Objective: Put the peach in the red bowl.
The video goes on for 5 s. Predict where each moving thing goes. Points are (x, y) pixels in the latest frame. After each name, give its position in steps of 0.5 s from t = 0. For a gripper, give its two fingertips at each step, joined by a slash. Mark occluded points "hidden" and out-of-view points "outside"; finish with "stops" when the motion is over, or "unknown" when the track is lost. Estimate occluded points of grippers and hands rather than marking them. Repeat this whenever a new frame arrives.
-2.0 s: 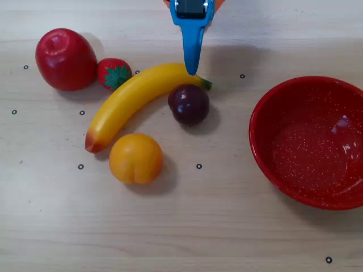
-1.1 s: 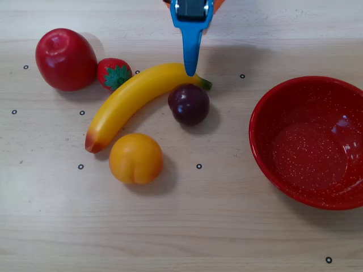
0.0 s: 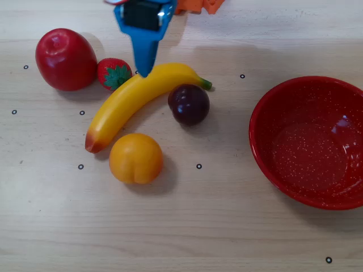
blue robot gripper: (145, 76)/(149, 72) (127, 128)/(136, 108) (124, 168)/(136, 126) (119, 188)/(135, 131) (120, 198)/(136, 134) (123, 205)/(138, 136) (124, 212)/(140, 137) (122, 214)/(139, 138) (121, 214)/(139, 138) (124, 210)/(139, 138) (128, 200)/(139, 138)

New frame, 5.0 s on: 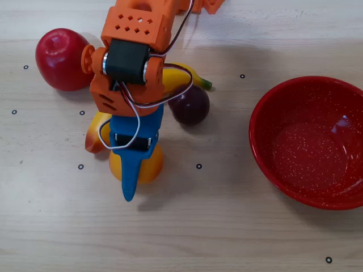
yellow-orange peach: (136, 159) (135, 160) (134, 161) (142, 155) (190, 120) (237, 86) (288, 64) (335, 90) (330, 118) (348, 145) (329, 164)
blue robot gripper: (128, 200)/(139, 138) (128, 199)/(138, 139) (129, 197)/(138, 139) (140, 189)/(146, 134) (197, 152)/(189, 106) (255, 115)/(231, 78) (313, 90)/(276, 61) (362, 115)/(317, 90) (362, 140)/(309, 109) (362, 145)/(310, 113) (333, 128)/(302, 107)

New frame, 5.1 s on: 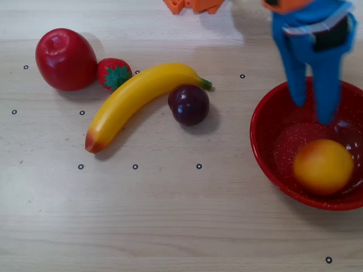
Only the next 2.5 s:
yellow-orange peach: (323, 167) (297, 152) (309, 159) (321, 165) (329, 169) (330, 169)
blue robot gripper: (325, 123)/(299, 105) (212, 76)/(210, 71) (202, 76)/(201, 71) (193, 76)/(193, 71) (187, 75)/(188, 71) (187, 74)/(188, 70)

